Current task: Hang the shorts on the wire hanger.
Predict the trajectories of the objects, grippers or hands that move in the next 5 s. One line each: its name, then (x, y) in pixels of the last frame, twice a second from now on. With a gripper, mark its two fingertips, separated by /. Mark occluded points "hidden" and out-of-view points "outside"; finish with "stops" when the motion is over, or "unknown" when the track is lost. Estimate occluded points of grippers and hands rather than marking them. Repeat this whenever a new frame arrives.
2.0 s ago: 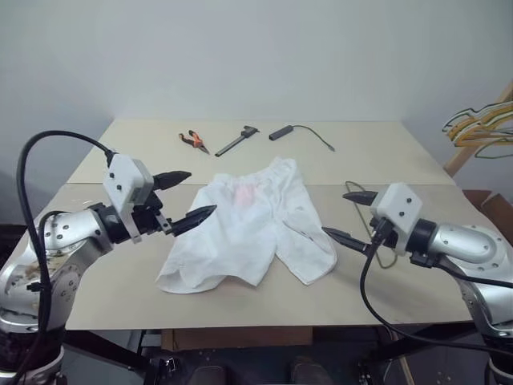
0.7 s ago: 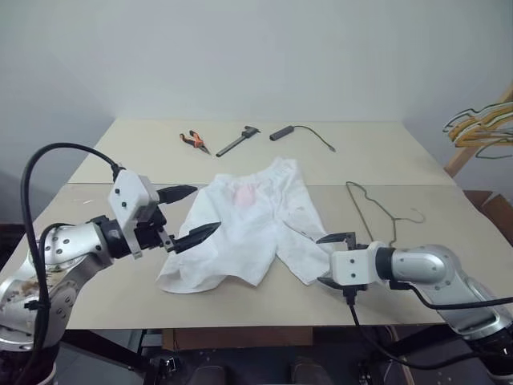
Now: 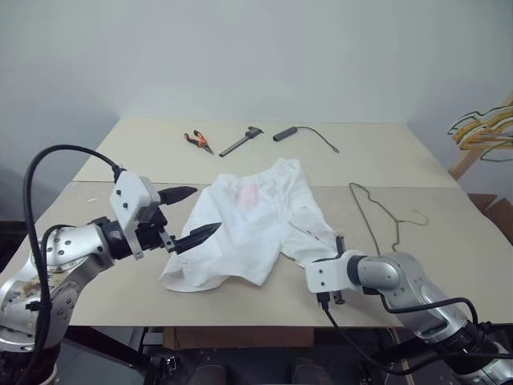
white shorts: (251, 228) (240, 231) (232, 233) (230, 232) (229, 231) (226, 232) (186, 236) (167, 236) (166, 236) (165, 237) (173, 236)
olive green wire hanger: (384, 222) (380, 221) (380, 221) (373, 218) (373, 218) (373, 218) (375, 219) (377, 220) (376, 219) stops
left gripper: (198, 189)/(222, 223) (205, 190)/(228, 225) (220, 197)/(239, 234) (227, 255)/(246, 288) (224, 257)/(235, 274) (210, 260)/(213, 264) (136, 244)/(143, 258) (121, 218)/(136, 253) (151, 202)/(170, 237) (154, 209)/(173, 245) (158, 209)/(178, 246)
right gripper: (309, 264)/(309, 271) (259, 260)/(260, 265) (269, 251)/(269, 278) (305, 239)/(302, 268) (306, 239)/(304, 268) (307, 240)/(305, 269) (308, 237)/(307, 267) (299, 226)/(299, 254) (267, 192)/(272, 214) (258, 200)/(266, 215) (264, 213)/(266, 216)

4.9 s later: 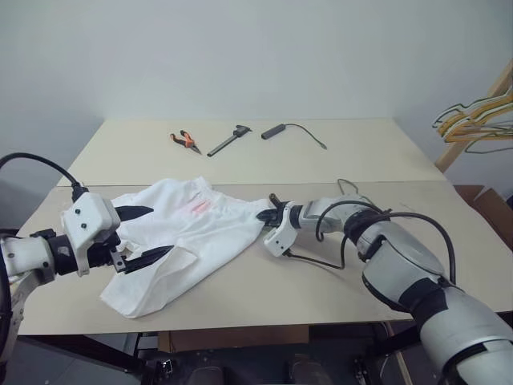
white shorts: (166, 237) (203, 233) (209, 237) (210, 239) (209, 240) (209, 240) (203, 247) (202, 254) (204, 256) (203, 212) (201, 102)
olive green wire hanger: (374, 218) (373, 218) (365, 215) (361, 214) (360, 214) (361, 214) (362, 215) (365, 216) (366, 217) (368, 216) (371, 214)
left gripper: (154, 209)/(174, 246) (176, 208)/(192, 244) (205, 225)/(214, 259) (217, 235)/(227, 262) (217, 248)/(223, 258) (208, 248)/(209, 251) (186, 261)/(185, 265) (175, 280)/(174, 284) (171, 289)/(169, 293) (167, 291)/(166, 295) outside
right gripper: (256, 215)/(258, 218) (294, 205)/(297, 209) (299, 229)/(301, 233) (299, 239)/(301, 242) (297, 237)/(299, 240) (295, 235)/(297, 238) (293, 249)/(298, 253) (292, 252)/(298, 269) (295, 252)/(300, 264) (290, 190)/(293, 194) (272, 32)/(275, 32)

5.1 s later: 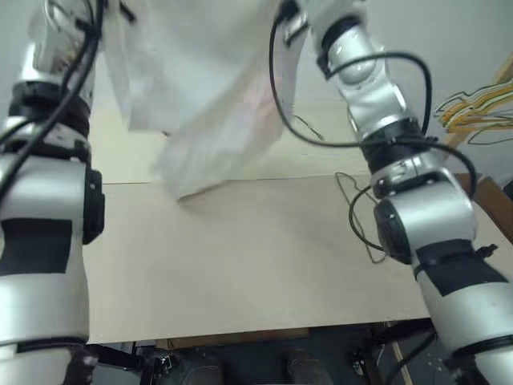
white shorts: (200, 80) (215, 155) (220, 213) (225, 243) (229, 257) (225, 261) (221, 264) (219, 265) (214, 267) (204, 267) (200, 267)
olive green wire hanger: (371, 214) (350, 206) (347, 212) (358, 216) (368, 221) (363, 217) (352, 198) (337, 168) (304, 165) (291, 176) (283, 177)
left gripper: outside (185, 184)/(185, 188) (164, 246)/(163, 249) (180, 320)/(178, 324) (167, 306)/(154, 353) (218, 211)/(223, 247) (231, 188)/(240, 219) (229, 172)/(240, 200) (228, 162)/(239, 185) (236, 195)/(242, 217) (236, 213)/(237, 222)
right gripper: (269, 0)/(271, 0) (286, 131)/(287, 134) (283, 233)/(285, 237) (298, 265)/(301, 269) (323, 269)/(328, 303) (358, 235)/(355, 260) (363, 220)/(359, 229) (362, 189)/(360, 195) (347, 176)/(346, 180) (335, 176)/(335, 180) (330, 174)/(330, 178)

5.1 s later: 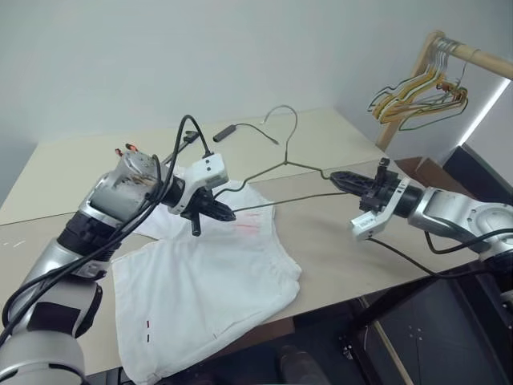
white shorts: (200, 267) (203, 267) (217, 265) (228, 259) stops
olive green wire hanger: (282, 176) (267, 180) (268, 192) (274, 207) (275, 208) (276, 208) (283, 213) (322, 228) (356, 243) (357, 245) (343, 241)
left gripper: (235, 215)/(236, 219) (221, 213)/(221, 217) (216, 218)/(216, 222) (219, 227)/(218, 232) (220, 226)/(219, 231) (221, 226)/(221, 230) (217, 215)/(218, 227) (208, 182)/(215, 219) (221, 187)/(231, 228) (227, 200)/(235, 243) (228, 203)/(235, 246)
right gripper: (329, 174)/(329, 178) (324, 177)/(322, 199) (328, 184)/(323, 220) (317, 212)/(318, 226) (319, 215)/(319, 226) (321, 219)/(319, 226) (328, 228)/(326, 233) (356, 264)/(354, 268) (369, 291)/(369, 294) (371, 294)/(371, 297) (359, 288)/(359, 292)

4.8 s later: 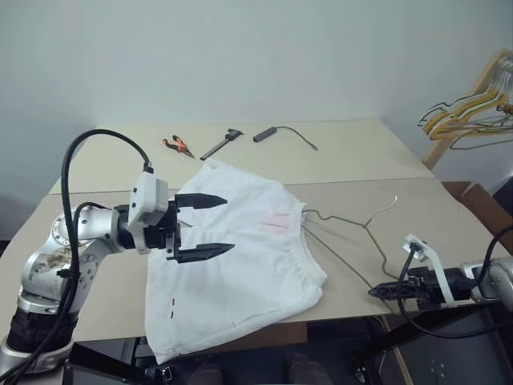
white shorts: (228, 259) (229, 257) (234, 253) (239, 249) (244, 247) (246, 245) (248, 244) (253, 228) (237, 237) (230, 241) (228, 243)
olive green wire hanger: (354, 241) (328, 240) (323, 226) (319, 212) (323, 207) (324, 202) (324, 198) (315, 158) (266, 162) (254, 163) (253, 160)
left gripper: (228, 202)/(235, 245) (228, 205)/(236, 248) (224, 204)/(233, 248) (221, 204)/(231, 249) (219, 206)/(229, 251) (219, 206)/(228, 251) (219, 205)/(228, 250) (217, 181)/(224, 227) (197, 131)/(200, 179) (202, 146)/(204, 174) (216, 178)/(216, 181)
right gripper: (369, 290)/(369, 294) (344, 286)/(344, 289) (338, 268)/(339, 271) (333, 251)/(334, 254) (336, 244)/(337, 247) (337, 239)/(338, 242) (337, 235)/(338, 238) (340, 198)/(341, 201) (315, 183)/(315, 186) (309, 187)/(309, 190) (310, 194)/(309, 197)

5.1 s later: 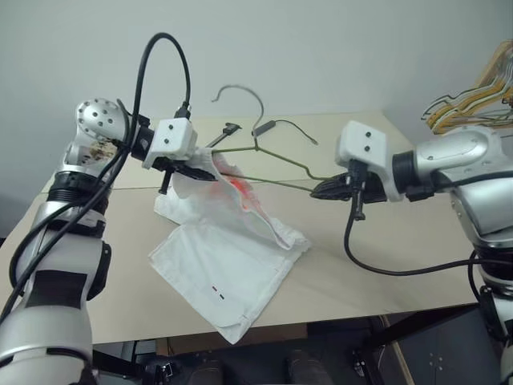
white shorts: (228, 243) (224, 248) (215, 251) (220, 254) (233, 258) (243, 258) (248, 257) (247, 258) (248, 261) stops
olive green wire hanger: (253, 160) (240, 156) (243, 154) (237, 162) (228, 178) (227, 192) (228, 202) (234, 211) (235, 205) (237, 207) (239, 209)
left gripper: (215, 177)/(216, 180) (202, 189)/(204, 193) (206, 190)/(208, 193) (203, 196)/(205, 199) (197, 209)/(198, 211) (194, 217)/(195, 219) (192, 220)/(193, 222) (193, 224)/(195, 226) (197, 221)/(199, 223) stops
right gripper: (311, 192)/(310, 196) (361, 184)/(343, 215) (307, 233)/(299, 258) (290, 224)/(288, 235) (304, 215)/(303, 220) (314, 214)/(313, 218) (315, 212)/(314, 216) (306, 213)/(303, 219) (319, 217)/(309, 232) (299, 216)/(293, 236) (285, 218)/(283, 237)

